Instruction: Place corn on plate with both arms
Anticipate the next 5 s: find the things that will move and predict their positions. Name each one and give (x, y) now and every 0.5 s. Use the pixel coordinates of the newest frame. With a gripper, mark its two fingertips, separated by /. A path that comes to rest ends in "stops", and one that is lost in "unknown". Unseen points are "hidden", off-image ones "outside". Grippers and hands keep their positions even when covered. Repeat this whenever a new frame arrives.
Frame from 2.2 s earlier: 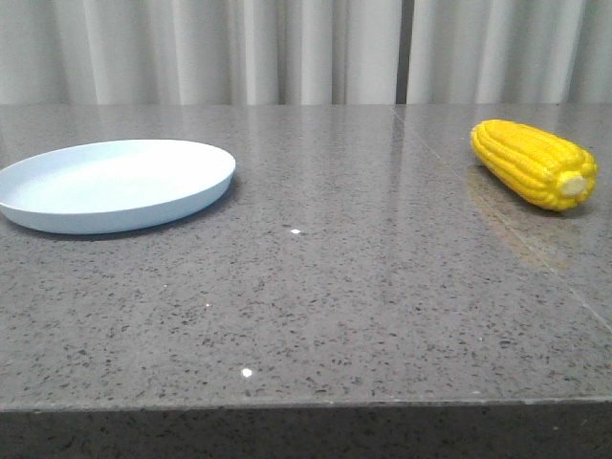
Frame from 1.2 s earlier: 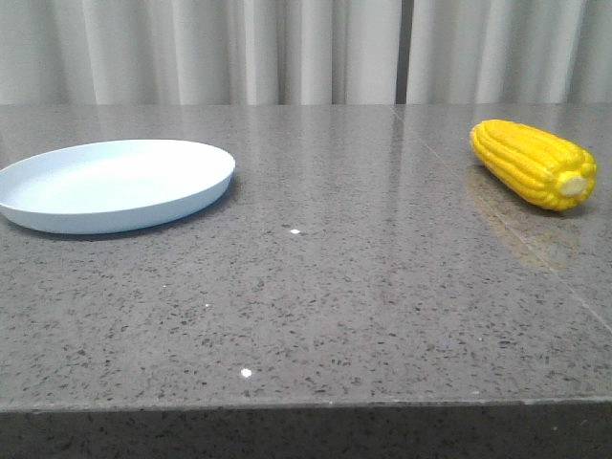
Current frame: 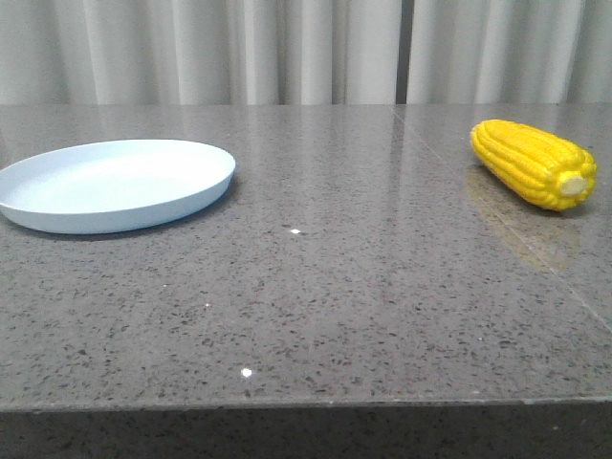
light blue plate: (115, 186) (115, 186) (115, 186) (136, 183) (190, 177) (244, 170) (277, 182) stops
robot's left gripper: outside outside outside outside/(42, 152) (17, 173)/(34, 173) (124, 108)/(126, 107) (177, 157)/(182, 155) outside/(37, 21) outside outside outside

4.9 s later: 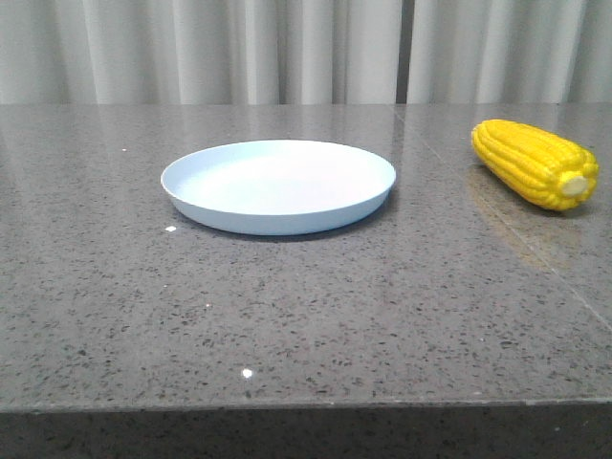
yellow corn cob: (534, 164) (534, 164) (534, 164) (534, 164) (520, 133) (464, 96) (377, 129) (289, 162) stops
robot's right gripper: outside outside outside (520, 98)/(598, 108) (498, 147)/(542, 153) (391, 25)/(435, 37) (287, 129)/(336, 135) (262, 148)/(312, 159) (306, 38)/(366, 58) (567, 13)/(567, 13) outside

